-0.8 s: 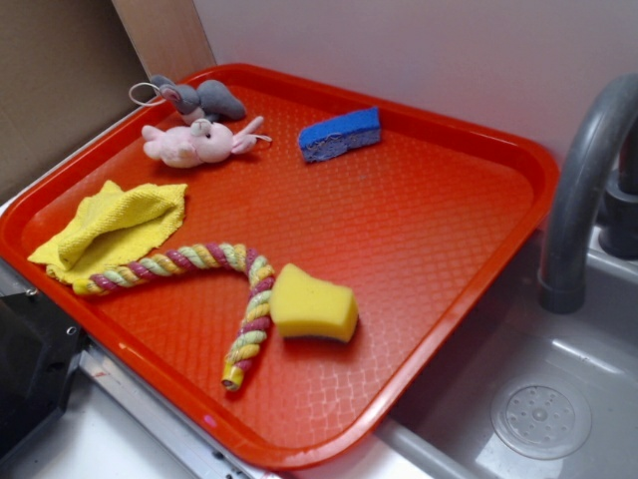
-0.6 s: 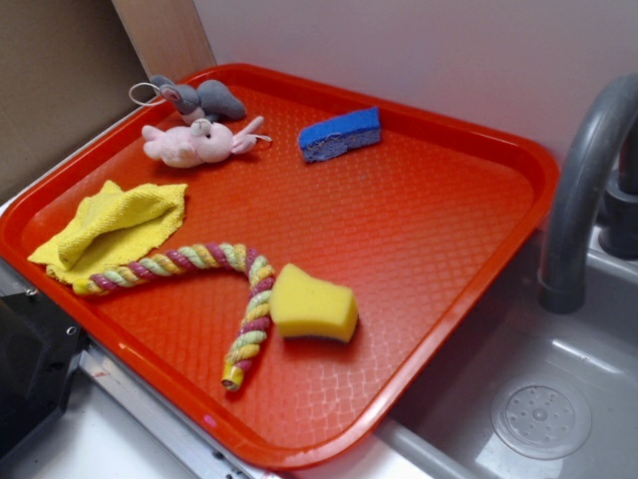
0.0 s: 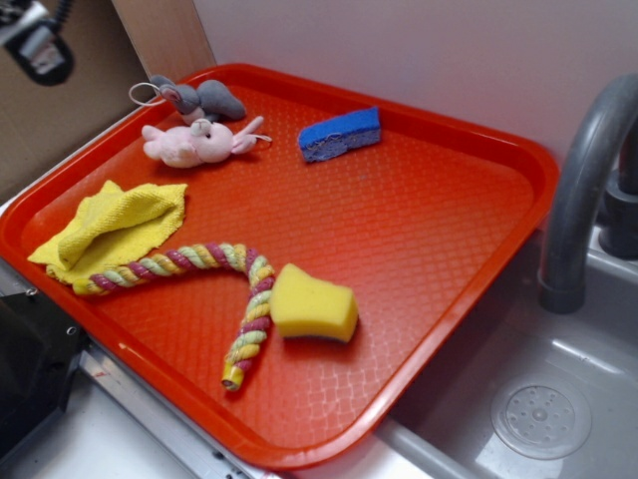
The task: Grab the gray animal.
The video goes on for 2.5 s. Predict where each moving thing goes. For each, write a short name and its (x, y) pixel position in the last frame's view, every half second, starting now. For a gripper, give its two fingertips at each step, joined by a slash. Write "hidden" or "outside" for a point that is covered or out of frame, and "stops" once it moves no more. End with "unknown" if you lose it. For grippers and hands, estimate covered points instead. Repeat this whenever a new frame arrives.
gray plush animal: (200, 101) (200, 101) (198, 101) (196, 101) (179, 95) (162, 90)
pink plush bunny: (197, 144) (197, 144) (197, 144) (197, 145) (187, 153) (177, 161)
robot's right gripper: (35, 22)/(63, 57) (121, 38)/(152, 72) (151, 54)/(186, 85) (187, 79)/(219, 107) (187, 92)/(212, 118) (160, 55)/(196, 78)

